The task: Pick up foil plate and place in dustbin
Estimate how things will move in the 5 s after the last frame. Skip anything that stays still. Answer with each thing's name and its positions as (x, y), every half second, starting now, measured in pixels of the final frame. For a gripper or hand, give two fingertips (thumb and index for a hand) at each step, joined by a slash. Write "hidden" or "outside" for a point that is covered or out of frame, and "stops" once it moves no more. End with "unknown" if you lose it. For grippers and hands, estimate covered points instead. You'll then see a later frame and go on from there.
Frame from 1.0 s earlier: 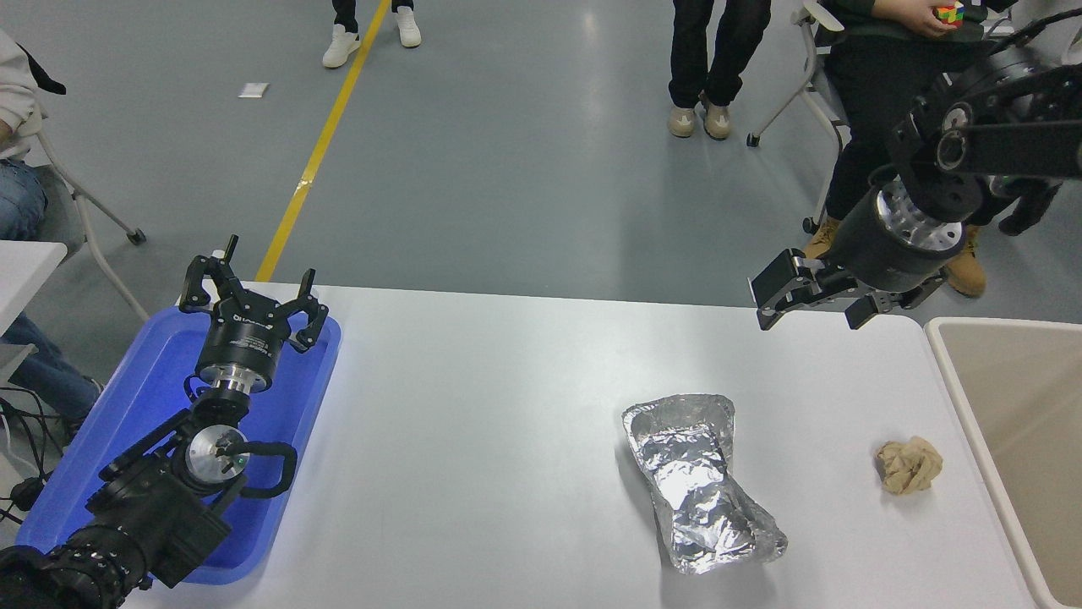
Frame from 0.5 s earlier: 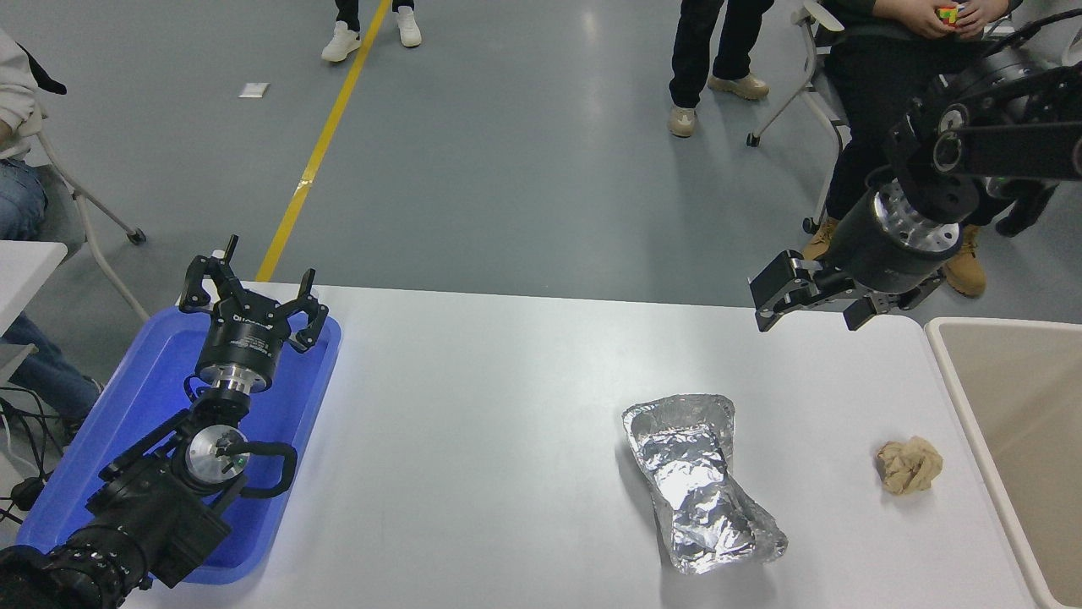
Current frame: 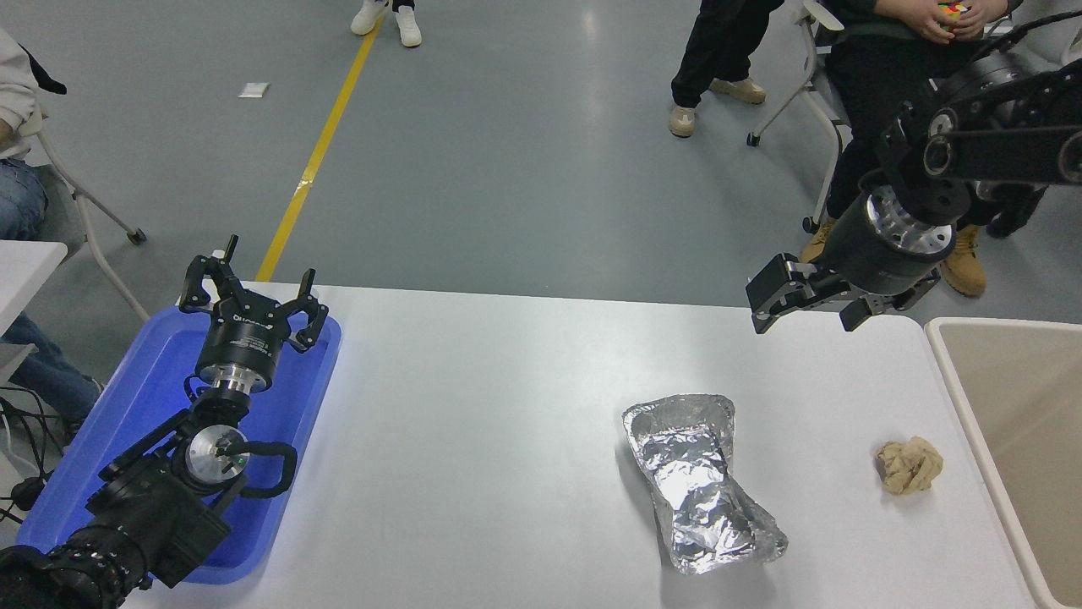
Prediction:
crumpled foil plate: (697, 482) (697, 482) (697, 482) (697, 482) (697, 482) (697, 482) (697, 482) (701, 479) (716, 456) (735, 411) (762, 317)
multicoloured puzzle cube: (955, 8) (955, 12) (958, 15) (976, 47) (979, 100) (977, 137) (979, 120) (984, 83) hidden hidden (979, 2)
human hand on the left: (947, 10)/(952, 32) (943, 7)/(950, 25) (948, 8)/(955, 29) (971, 34)/(974, 58) (979, 83)/(972, 110) (979, 120)/(969, 145) (977, 105)/(970, 131) (972, 43)/(976, 59) (967, 0)/(977, 7) stops
human hand on the right: (967, 10)/(953, 24) (972, 7)/(958, 29) (974, 10)/(964, 30) (988, 37)/(979, 61) (989, 83)/(987, 110) (987, 121)/(982, 147) (991, 105)/(986, 131) (994, 43)/(986, 61) (993, 0)/(983, 8) stops
robot's right gripper: (764, 323)/(846, 322) (763, 318)/(845, 319) (763, 337)/(842, 339) (761, 388)/(835, 391) (738, 450)/(805, 452) (717, 469)/(783, 468) (711, 476)/(771, 475) (731, 485)/(742, 484) (742, 480)/(742, 480) (768, 433)/(768, 433) (802, 316)/(802, 316)

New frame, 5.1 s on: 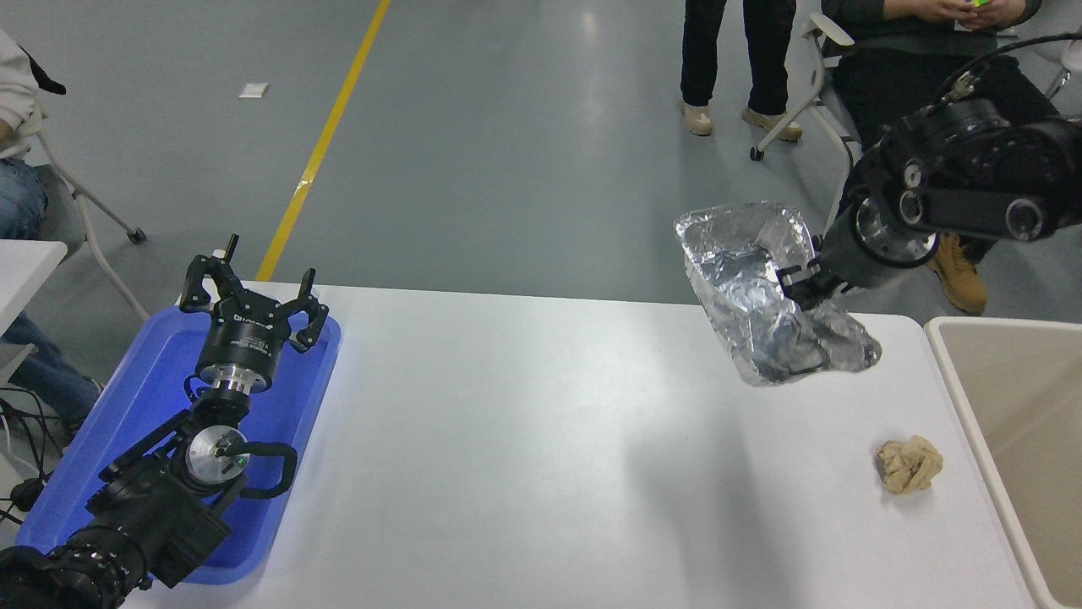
crumpled foil plate: (768, 296) (793, 226) (849, 217) (981, 222) (1067, 295) (1073, 387) (1064, 426) (1057, 448) (1052, 477) hidden hidden
multicoloured puzzle cube: (979, 2) hidden (981, 3) (975, 4) (969, 3) (970, 5) (971, 9) (968, 12) (962, 15) (980, 40) (982, 69)
human hand on the left: (967, 2)/(977, 14) outside (964, 2)/(974, 10) (963, 4)/(967, 17) (961, 4)/(967, 17) (962, 5)/(972, 19) (959, 6)/(970, 23) (954, 6)/(965, 26) (952, 7)/(962, 29) (943, 35)/(942, 59) (925, 50)/(930, 67)
human hand on the right: (991, 3)/(977, 17) outside (996, 3)/(981, 19) (992, 2)/(980, 17) (988, 2)/(977, 14) (987, 2)/(980, 16) (989, 4)/(980, 23) (987, 5)/(976, 26) (981, 5)/(972, 24) (997, 27)/(982, 54) (996, 54)/(986, 82)
robot's right gripper: (809, 295)/(809, 295) (839, 233)/(839, 233) (862, 227)/(862, 227) (1040, 236)/(1040, 236) outside outside outside outside outside outside (997, 153)/(1076, 183)

